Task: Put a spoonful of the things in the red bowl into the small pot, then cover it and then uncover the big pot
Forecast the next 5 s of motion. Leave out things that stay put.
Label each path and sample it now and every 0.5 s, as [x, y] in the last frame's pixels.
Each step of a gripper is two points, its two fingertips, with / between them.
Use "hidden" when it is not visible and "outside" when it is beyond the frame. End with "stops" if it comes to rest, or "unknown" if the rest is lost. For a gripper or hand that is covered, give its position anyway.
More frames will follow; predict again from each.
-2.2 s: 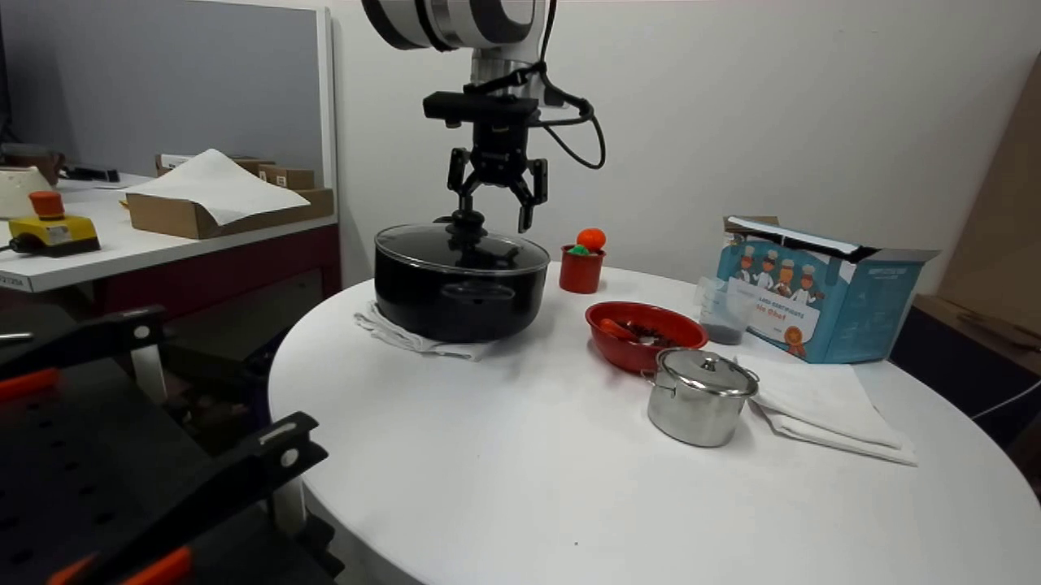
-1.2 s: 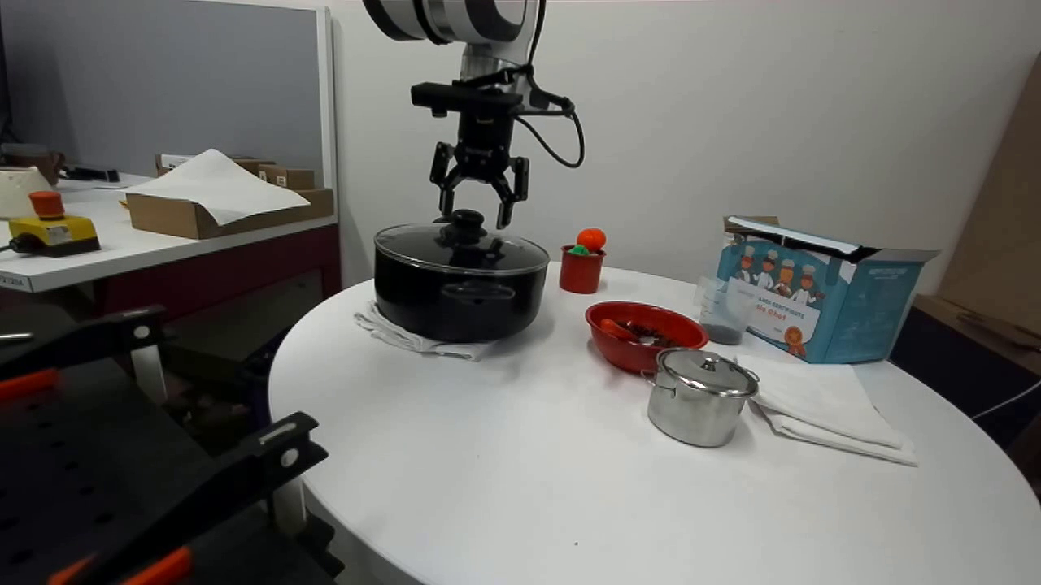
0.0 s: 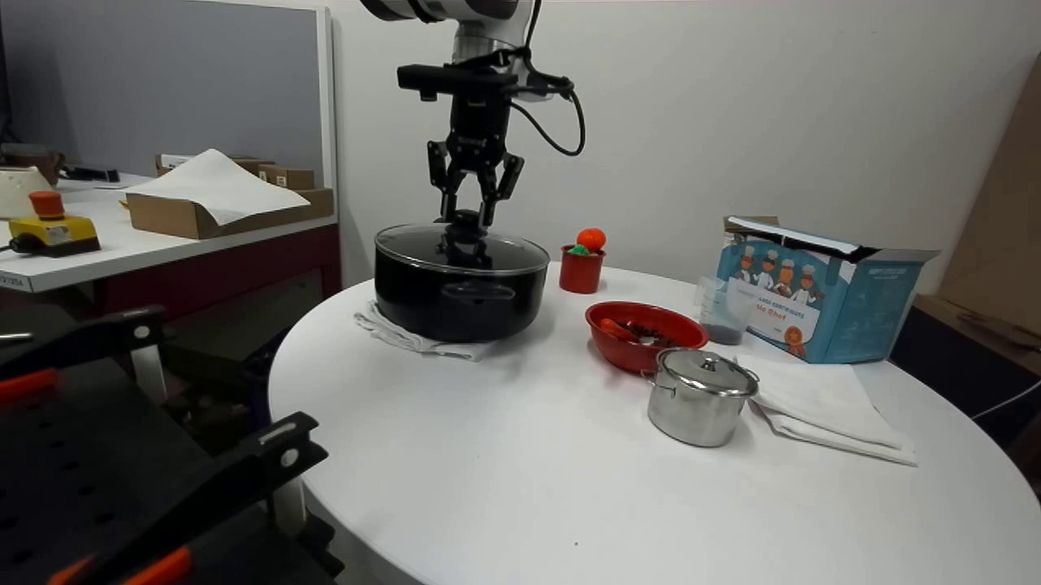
large glass lid with black knob: [462, 247] [465, 238] [497, 168] [548, 169] [602, 234] [571, 355] [550, 374] [533, 391] [517, 408] [513, 423] [507, 456]
gripper: [484, 229]/[451, 222] [483, 223]/[454, 217] [511, 145]/[479, 142] [577, 97]/[538, 96] [629, 178]/[570, 171] [607, 261]/[539, 243] [578, 304]/[523, 286] [574, 345]/[528, 329] [545, 365]/[504, 352] [534, 379]/[495, 366] [527, 416]/[489, 400]

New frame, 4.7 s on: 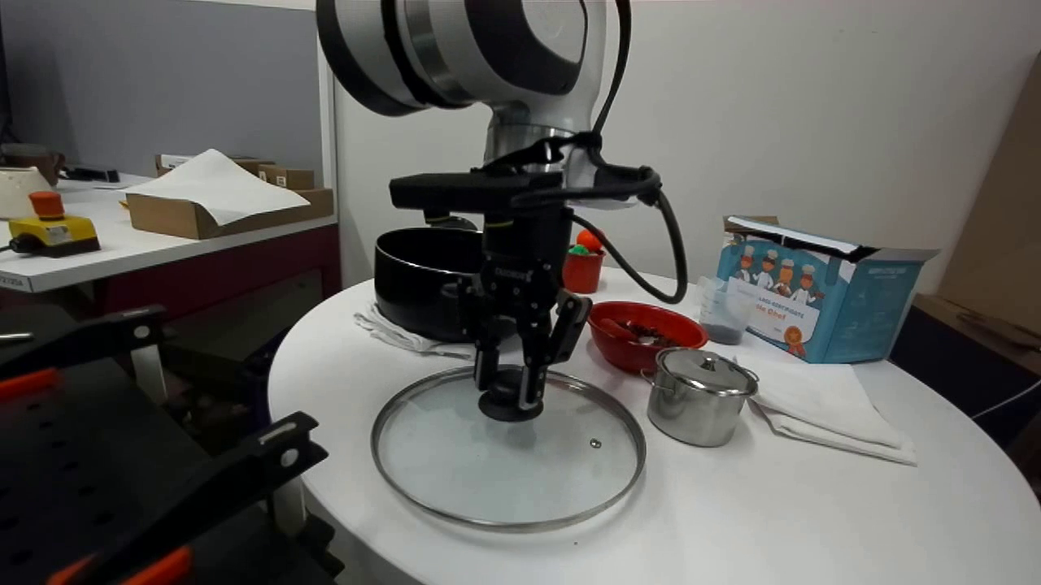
gripper: [527, 404]/[489, 389] [532, 428]/[482, 405] [558, 434]/[480, 390] [630, 321]/[541, 286] [709, 233]/[617, 215] [734, 257]/[651, 241] [782, 317]/[697, 295] [789, 352]/[704, 327] [750, 369]/[686, 348] [725, 365]/[707, 359] [721, 363]/[705, 358]

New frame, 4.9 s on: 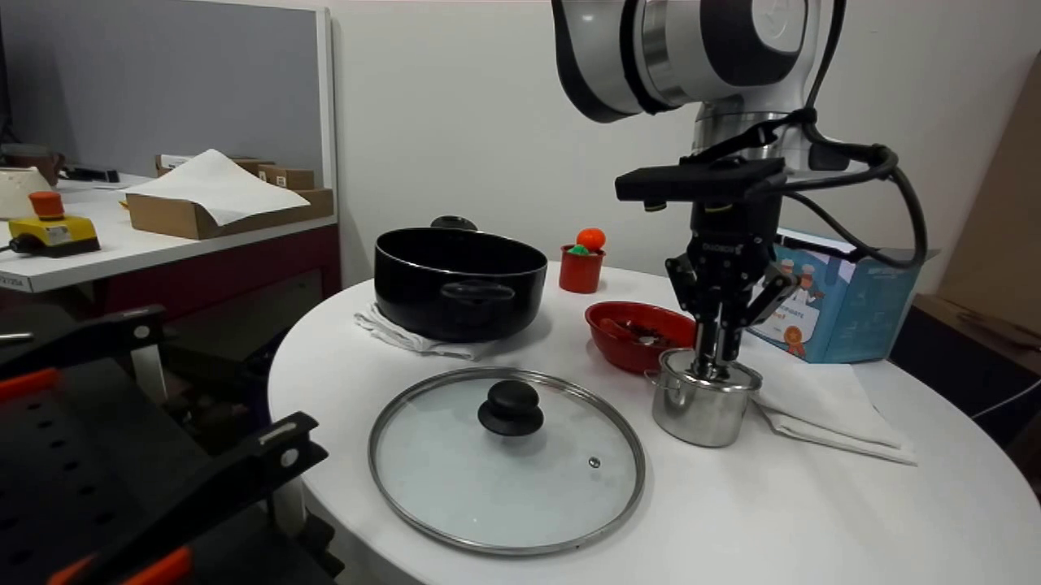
gripper: [722, 363]/[706, 358] [714, 358]/[699, 353] [714, 357]/[700, 352] [710, 355]/[696, 349] [707, 347]/[693, 341] [712, 353]/[697, 346] [703, 354]/[689, 347] [708, 356]/[694, 349] stops

